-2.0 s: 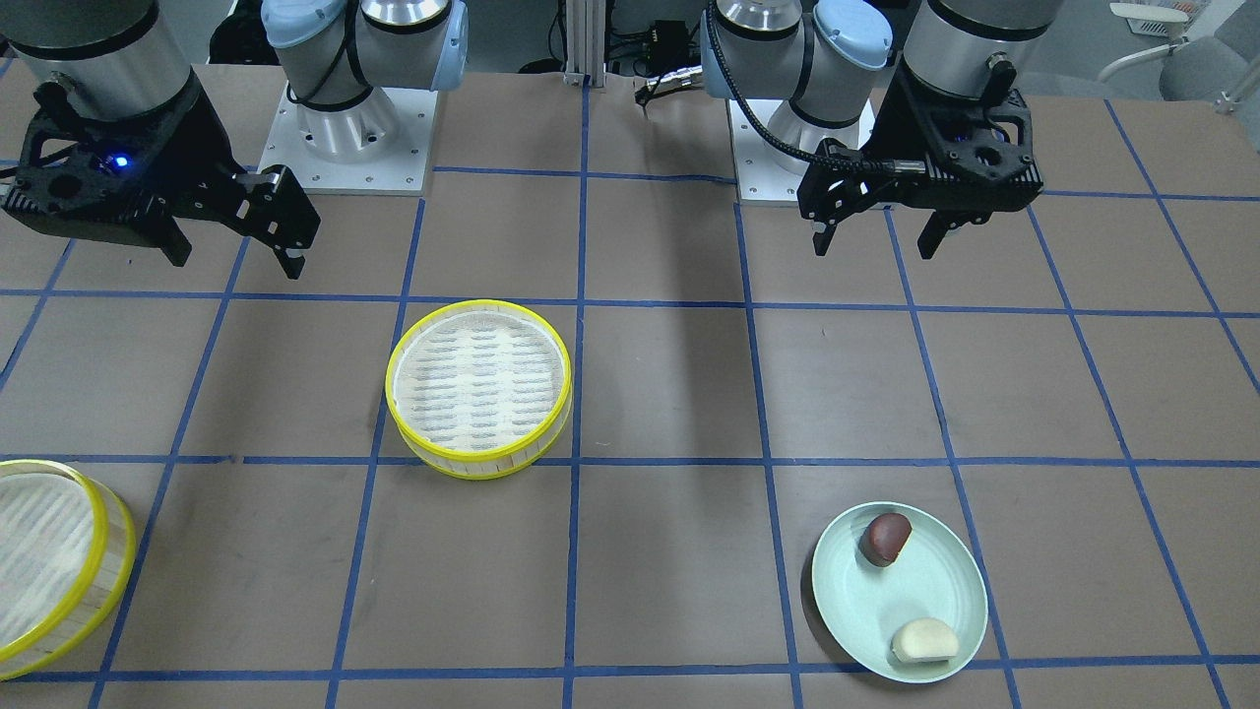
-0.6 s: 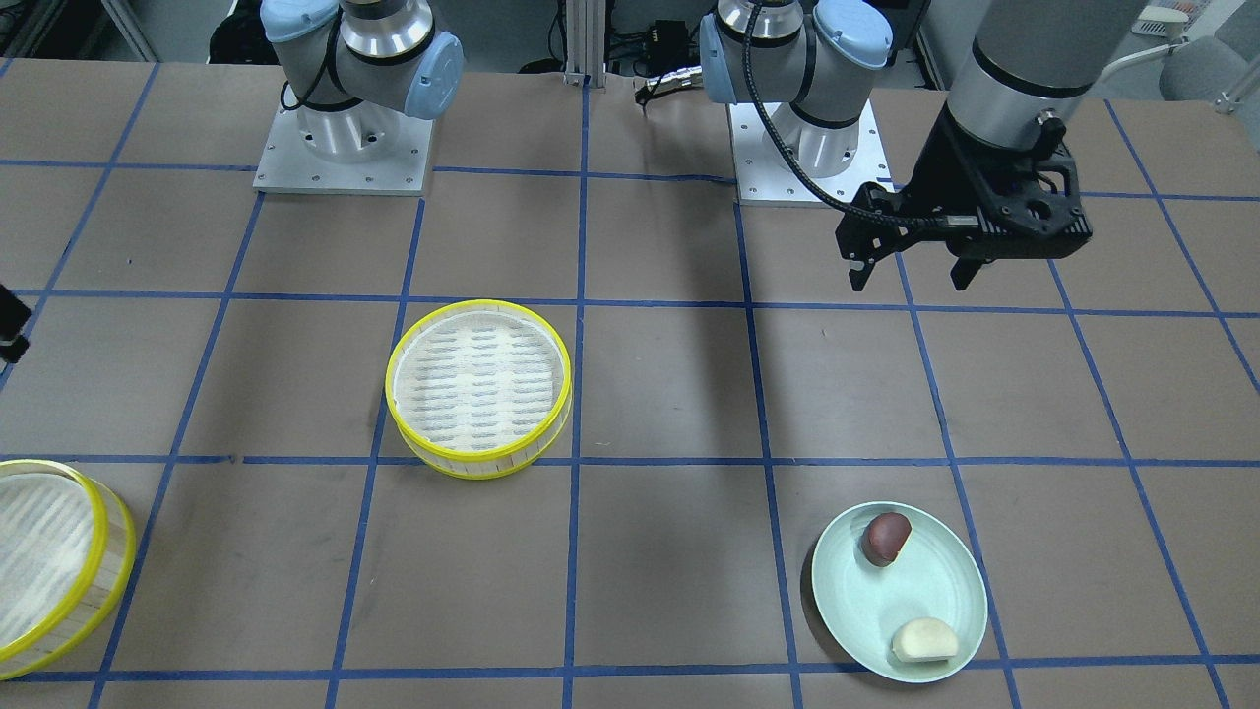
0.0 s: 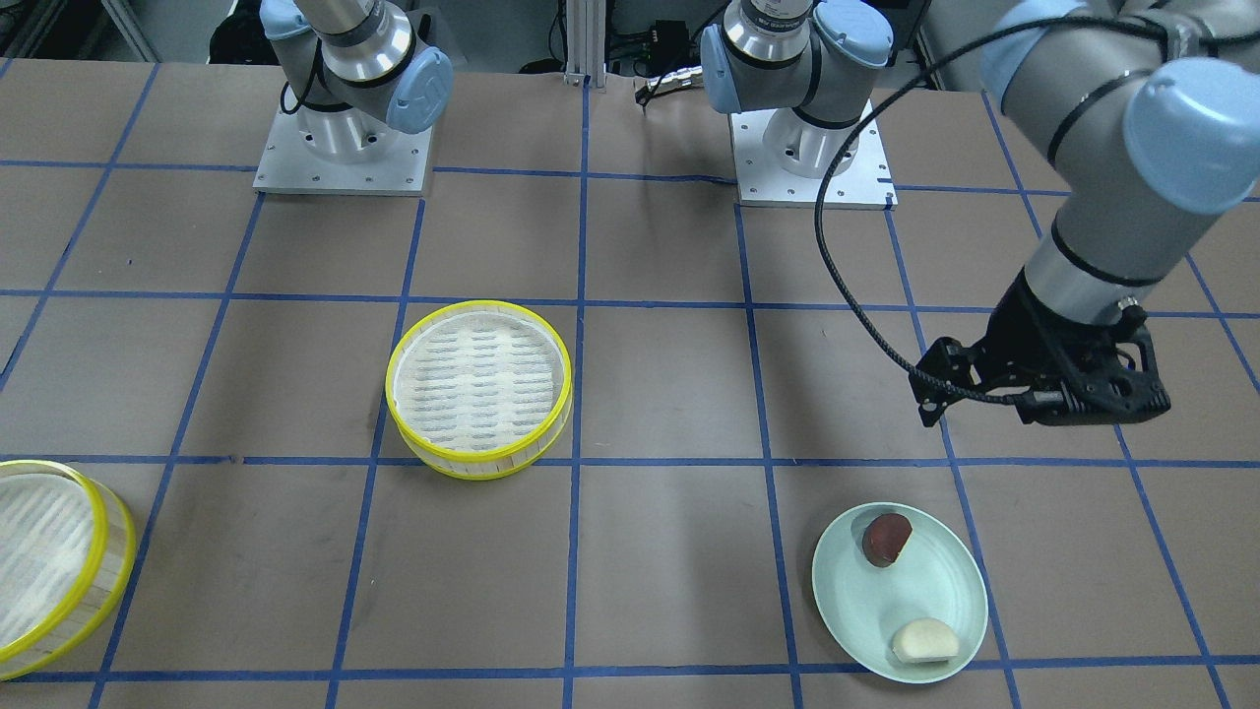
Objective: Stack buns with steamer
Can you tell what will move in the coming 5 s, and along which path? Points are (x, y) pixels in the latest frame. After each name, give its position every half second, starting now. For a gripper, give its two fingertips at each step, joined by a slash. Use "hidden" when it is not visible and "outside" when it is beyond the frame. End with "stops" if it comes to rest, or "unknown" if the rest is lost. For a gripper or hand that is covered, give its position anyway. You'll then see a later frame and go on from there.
yellow-rimmed steamer tray: (31, 567) (31, 567) (31, 567) (35, 558) (42, 538) (56, 502) (73, 463) (102, 429) (164, 406) (226, 384) (298, 370)
white bun: (923, 640) (923, 640) (923, 640) (926, 641) (930, 644) (828, 585) (699, 510) (594, 449) (548, 423) (502, 396) (478, 382)
robot's left gripper: (1014, 418)/(924, 422) (1003, 553)/(920, 557) (982, 616)/(904, 621) (958, 638)/(888, 641) (935, 643)/(907, 644) (923, 613)/(907, 615) (770, 532)/(760, 533) (564, 425)/(554, 427) (508, 367)/(497, 368) (542, 356)/(475, 357) (650, 395)/(573, 402)
robot's right gripper: outside outside outside outside outside outside outside outside (51, 384)/(43, 382) (138, 344)/(130, 342) (205, 335)/(198, 333)

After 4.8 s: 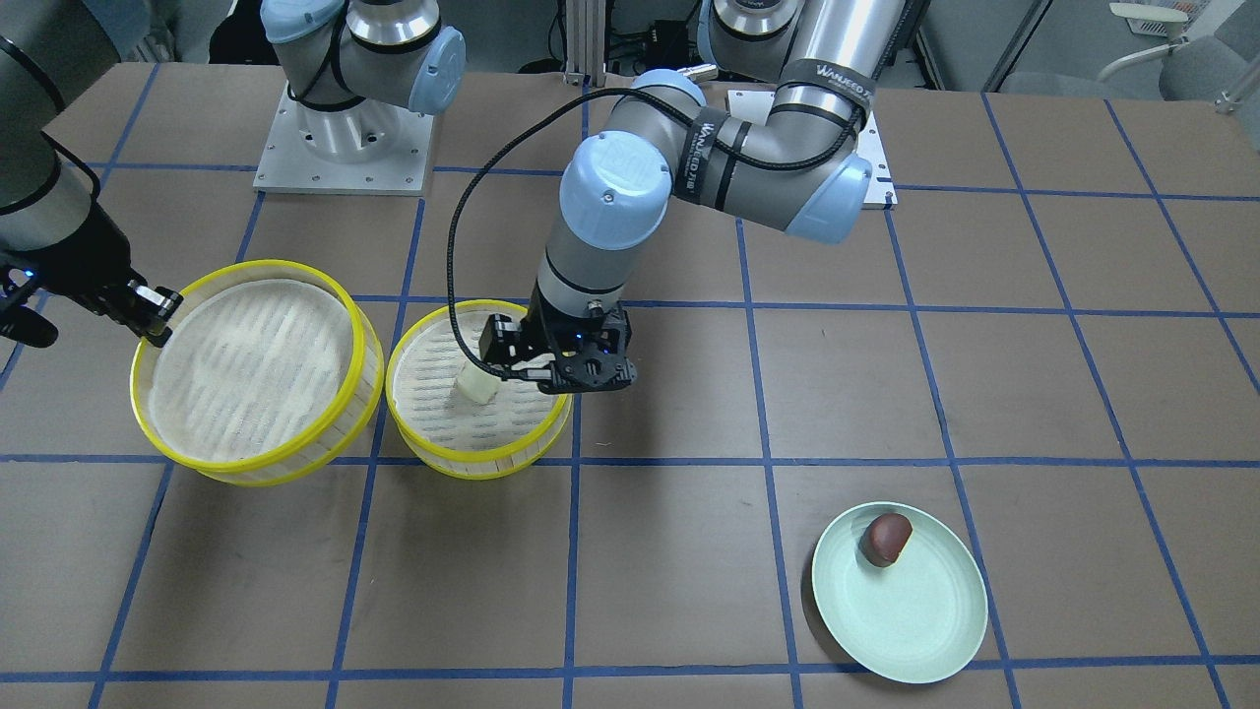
yellow-rimmed steamer tray: (258, 372) (342, 368) (410, 364) (441, 362) (462, 359) (464, 356) stops
brown bun: (886, 538) (886, 538) (886, 538) (886, 538) (885, 539) (884, 543) (882, 547) (893, 547) (906, 546) (819, 504) (676, 429)
robot's left gripper: (579, 369)/(504, 374) (763, 426)/(684, 436) (942, 458)/(864, 469) (968, 491)/(895, 499) (940, 522)/(868, 510) (916, 531)/(851, 513) (887, 532)/(867, 526) (891, 532)/(883, 530) (901, 526)/(893, 525) (829, 493)/(822, 494) (631, 395)/(623, 396)
robot's right gripper: (166, 339)/(158, 336) (255, 332)/(249, 330) (336, 321)/(330, 318) (375, 313)/(369, 310) (386, 317)/(380, 314) (391, 314)/(385, 311) (392, 310)/(386, 306) (392, 307)/(382, 301) (409, 305)/(359, 277) (411, 317)/(345, 280) (403, 326)/(327, 291)

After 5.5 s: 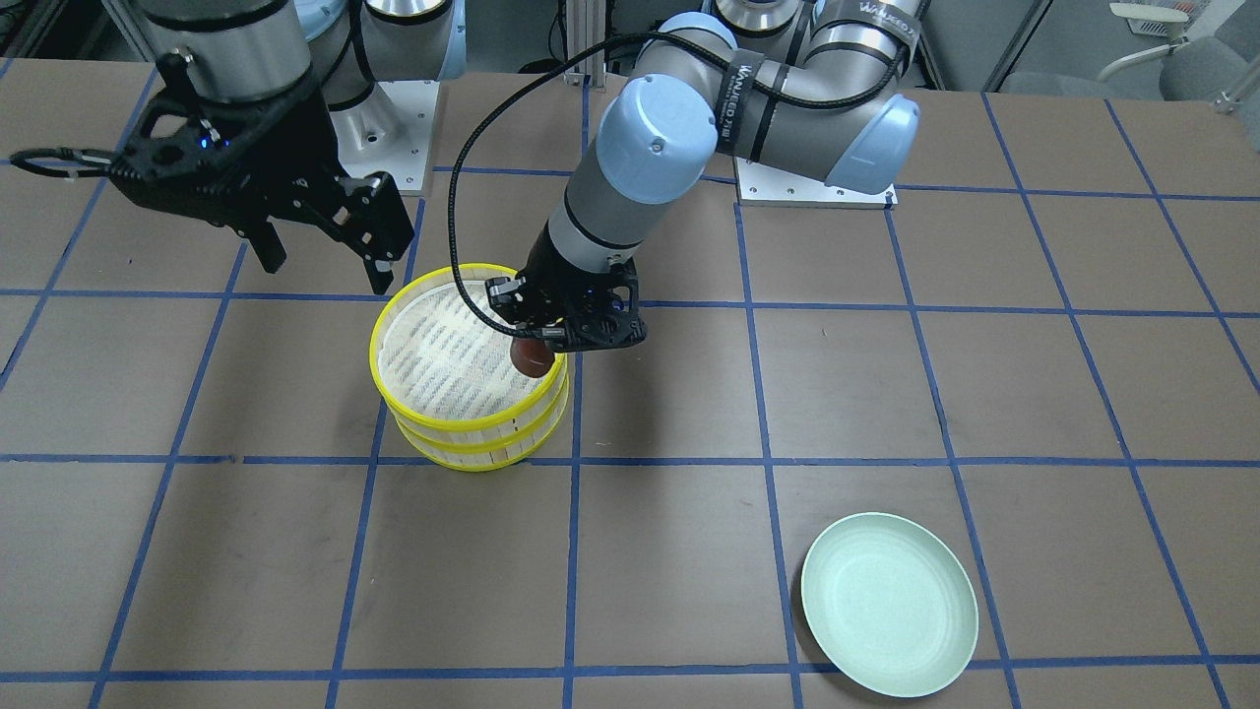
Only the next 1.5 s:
brown bun: (532, 353) (495, 348) (474, 338) (484, 317)
robot's left gripper: (528, 330)/(521, 331) (515, 309)/(492, 310) (585, 325)/(513, 327) (778, 338)/(687, 343)
robot's right gripper: (381, 285)/(283, 265) (363, 234)/(255, 220) (365, 233)/(254, 229) (374, 236)/(264, 236)

